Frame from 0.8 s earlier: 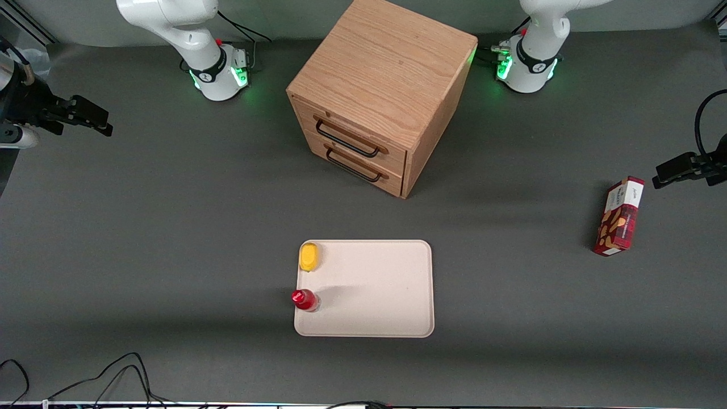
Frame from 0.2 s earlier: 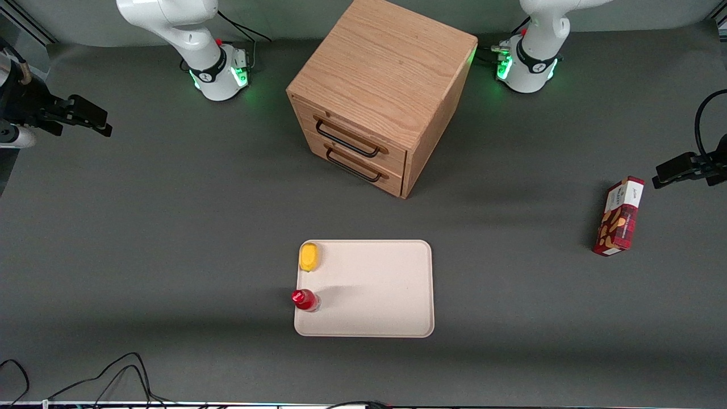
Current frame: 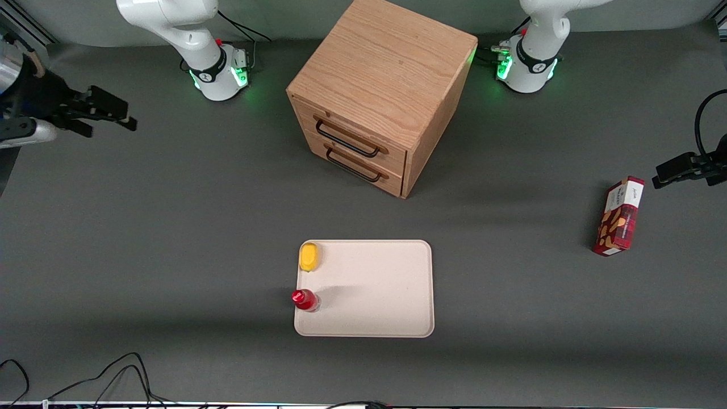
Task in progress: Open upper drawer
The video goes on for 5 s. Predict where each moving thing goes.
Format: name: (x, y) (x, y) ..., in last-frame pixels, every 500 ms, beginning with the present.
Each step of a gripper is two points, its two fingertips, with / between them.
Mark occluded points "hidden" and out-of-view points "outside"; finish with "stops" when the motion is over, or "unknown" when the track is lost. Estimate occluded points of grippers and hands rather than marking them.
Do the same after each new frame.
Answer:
wooden upper drawer with black handle: (374, 93) (374, 93) (374, 93) (374, 93) (374, 93) (372, 97) (362, 112) (350, 133) (340, 150) (330, 165) (325, 174)
gripper: (97, 134)/(137, 127) (204, 151)/(227, 119) (303, 169)/(319, 135) (326, 172)/(340, 141) (334, 165)/(347, 135) (331, 170)/(345, 140) (320, 192)/(336, 163) (309, 212)/(326, 184) (291, 230)/(309, 203) (276, 248)/(296, 222) (262, 257)/(283, 230)

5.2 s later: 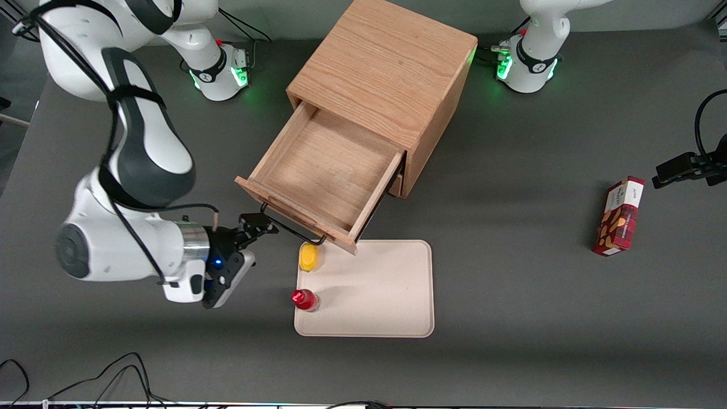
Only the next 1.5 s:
gripper: (254, 260)/(275, 230) (159, 201)/(192, 167) (110, 115)/(155, 103) (82, 113)/(125, 112)

